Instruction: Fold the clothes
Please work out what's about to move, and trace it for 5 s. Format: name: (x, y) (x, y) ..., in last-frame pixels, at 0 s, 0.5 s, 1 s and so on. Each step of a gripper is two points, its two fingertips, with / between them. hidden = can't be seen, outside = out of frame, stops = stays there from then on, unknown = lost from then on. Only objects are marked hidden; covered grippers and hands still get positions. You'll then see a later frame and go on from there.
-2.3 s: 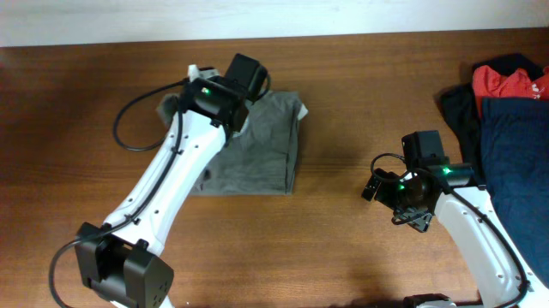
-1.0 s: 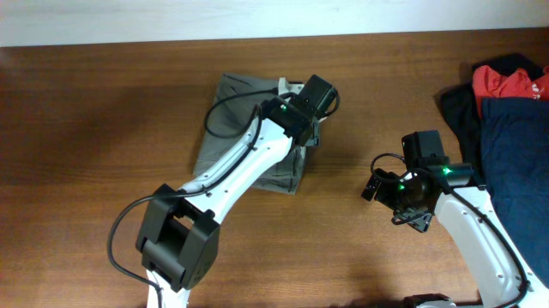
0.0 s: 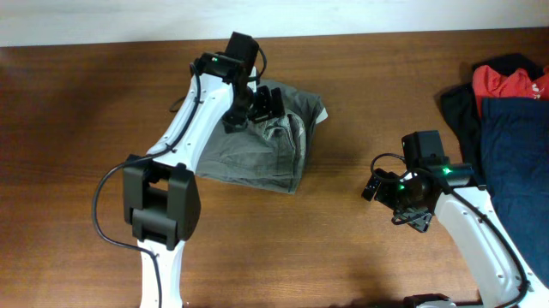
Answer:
robot's left gripper: (249, 128)/(285, 116) (252, 133)/(287, 120) (252, 132)/(287, 118) (252, 133)/(287, 119) (249, 132)/(283, 117) (254, 128)/(283, 113) (275, 113)/(283, 108) (293, 94)/(301, 91) (288, 94)/(313, 89) (231, 101)/(270, 93) (210, 120)/(252, 113)

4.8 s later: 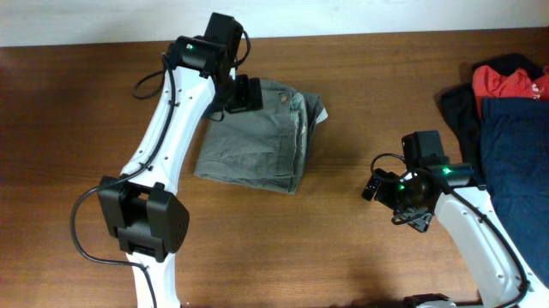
robot's left gripper: (215, 113)/(257, 106) (209, 119)/(251, 113) (233, 121)/(251, 117) (256, 107)/(263, 105) (256, 118)/(260, 117) (250, 110)/(250, 110) (276, 107)/(276, 107) (298, 103)/(298, 103) (268, 99)/(268, 99) (266, 117)/(266, 117) (275, 125)/(275, 125)

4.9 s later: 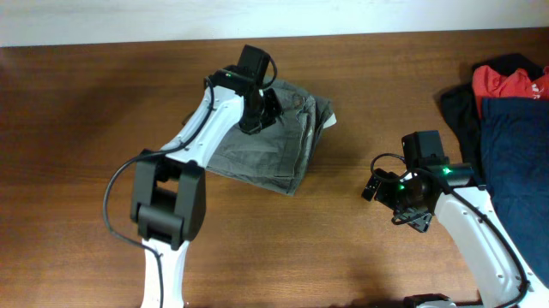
grey folded shorts: (262, 133) (268, 131) (274, 130) (284, 127) stops
robot's left gripper: (274, 121)/(274, 121) (279, 117)/(279, 117) (306, 111)/(306, 111) (304, 114)/(316, 111) (260, 73)/(305, 71) (224, 80)/(272, 78) (211, 81)/(260, 78) (249, 97)/(263, 95) (279, 118)/(290, 118) (246, 112)/(260, 114) (257, 125)/(258, 126)

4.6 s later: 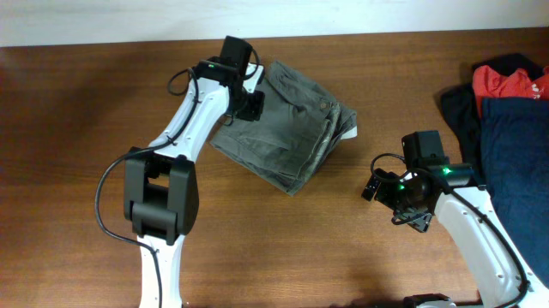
grey folded shorts: (284, 127) (284, 127) (284, 127) (284, 127) (285, 128) (268, 113) (213, 89) (156, 88) (126, 83) stops
robot's left gripper: (252, 112)/(257, 113) (254, 124)/(262, 127) (232, 95)/(264, 107) (212, 108)/(240, 118) (239, 115)/(261, 125) (248, 112)/(248, 112) (169, 102)/(169, 102) (121, 110)/(122, 110) (89, 93)/(90, 93) (73, 93)/(98, 85) (50, 81)/(87, 69)

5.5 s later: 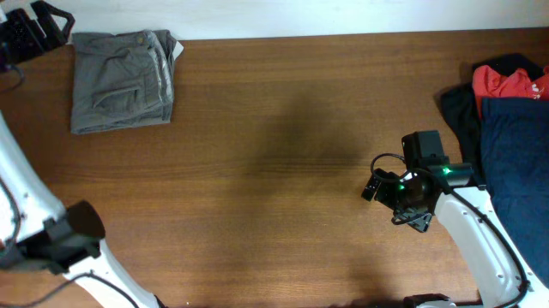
robot's left gripper: (36, 38)/(75, 20) (74, 69)/(122, 57) (137, 130)/(194, 143) (191, 184)/(233, 196) (198, 216)/(234, 219) stops
robot's right gripper: (366, 194)/(402, 216) (366, 194)/(402, 216) (369, 190)/(405, 212) (393, 190)/(429, 207) (409, 210)/(444, 221) (412, 214)/(446, 224) (441, 204)/(482, 220) (423, 177)/(469, 185) (393, 182)/(438, 181) (380, 189)/(424, 183) (380, 189)/(424, 183)

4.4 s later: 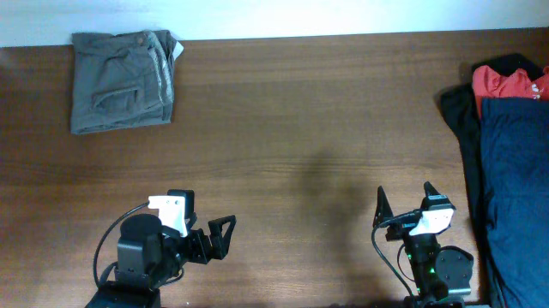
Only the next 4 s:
robot's left gripper: (197, 216)/(234, 219) (197, 216)/(234, 219) (197, 216)/(234, 219) (185, 202)/(226, 210) (156, 184)/(204, 193) (147, 191)/(195, 196) (144, 194)/(191, 198) stops

